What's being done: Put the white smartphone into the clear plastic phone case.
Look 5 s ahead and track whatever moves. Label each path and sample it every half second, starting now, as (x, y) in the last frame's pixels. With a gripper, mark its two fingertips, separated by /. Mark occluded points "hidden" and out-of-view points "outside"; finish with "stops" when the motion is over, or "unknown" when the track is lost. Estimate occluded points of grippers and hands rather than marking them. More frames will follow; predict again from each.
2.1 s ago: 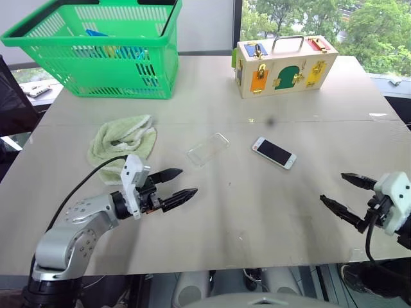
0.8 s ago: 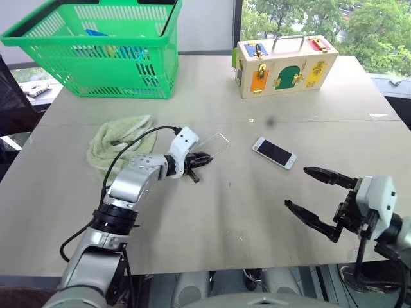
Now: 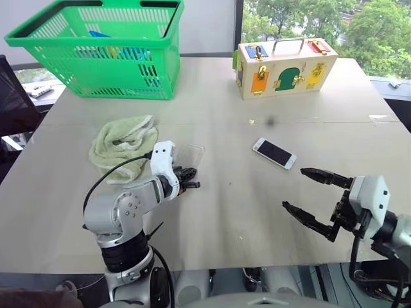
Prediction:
clear plastic phone case: (187, 164) (191, 166) (195, 166) (205, 164) (217, 162) (221, 158) (222, 157) (224, 160) (230, 167) (237, 173) (238, 175)
left gripper: (196, 169)/(196, 172) (199, 160)/(216, 171) (192, 169)/(194, 191) (214, 167)/(216, 177) (240, 163)/(241, 166) (216, 150)/(224, 165) (216, 157)/(217, 166) (224, 167)/(225, 169) (233, 175)/(234, 177) (242, 182)/(243, 185) (234, 174)/(239, 188)
right gripper: (300, 170)/(282, 203) (299, 172)/(280, 204) (295, 175)/(276, 206) (299, 176)/(281, 210) (303, 176)/(287, 213) (302, 180)/(285, 215) (301, 182)/(281, 217) (303, 182)/(283, 216) (308, 180)/(288, 213) (312, 179)/(293, 210) (303, 163)/(286, 188)

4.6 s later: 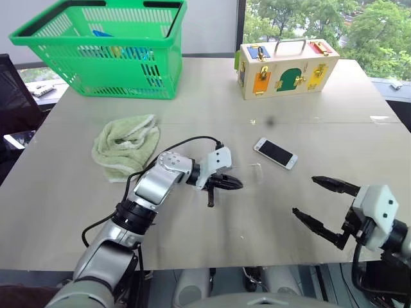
white smartphone: (275, 153) (275, 153) (275, 153) (275, 153) (273, 152) (259, 165) (249, 181) (248, 182) (248, 184) stops
left gripper: (241, 184)/(243, 186) (232, 171)/(238, 189) (218, 165)/(227, 191) (205, 166)/(216, 193) (201, 162)/(213, 189) (191, 160)/(203, 188) (182, 172)/(192, 199) (180, 175)/(190, 202) (181, 175)/(191, 203) stops
right gripper: (311, 178)/(292, 209) (301, 159)/(285, 183) (288, 146)/(274, 164) (277, 144)/(265, 160) (274, 143)/(265, 159) (260, 154)/(254, 171) (244, 168)/(247, 180) (244, 169)/(247, 184) (247, 169)/(248, 191) (247, 169)/(249, 196) (247, 170)/(250, 198)

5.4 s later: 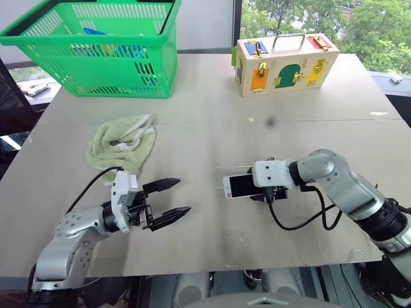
white smartphone: (248, 185) (250, 175) (251, 175) (250, 176) (249, 176) (246, 175) (246, 175) (248, 176) (251, 176) (254, 175) (250, 175)
left gripper: (181, 180)/(191, 207) (180, 182)/(191, 209) (180, 183)/(191, 210) (180, 183)/(191, 210) (182, 183)/(192, 210) (184, 182)/(194, 209) (185, 179)/(195, 205) (188, 178)/(198, 198) (202, 184)/(203, 185) (215, 178)/(217, 180) (223, 177)/(224, 179)
right gripper: (247, 171)/(250, 197) (251, 164)/(251, 187) (251, 164)/(251, 187) (250, 165)/(251, 188) (248, 165)/(250, 188) (242, 161)/(243, 184) (234, 164)/(235, 178) (236, 172)/(235, 175) (269, 167)/(268, 169) (278, 170)/(276, 172) (272, 167)/(270, 169)

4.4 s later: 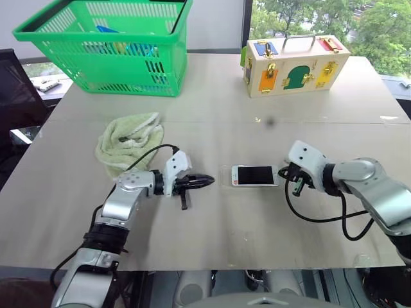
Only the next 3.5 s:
white smartphone: (255, 175) (251, 175) (247, 175) (243, 176) (243, 178) (243, 178) stops
left gripper: (214, 178)/(215, 180) (221, 178)/(223, 180) (229, 177)/(230, 179) (236, 178)/(237, 180) (233, 179)/(235, 181) (232, 181)/(232, 184) (231, 182)/(232, 184) (216, 162)/(222, 169)
right gripper: (279, 171)/(277, 173) (273, 167)/(271, 170) (267, 164)/(266, 167) (262, 164)/(261, 167) (259, 167)/(258, 170) (260, 175)/(259, 178) (261, 182)/(260, 184) (283, 158)/(278, 166)

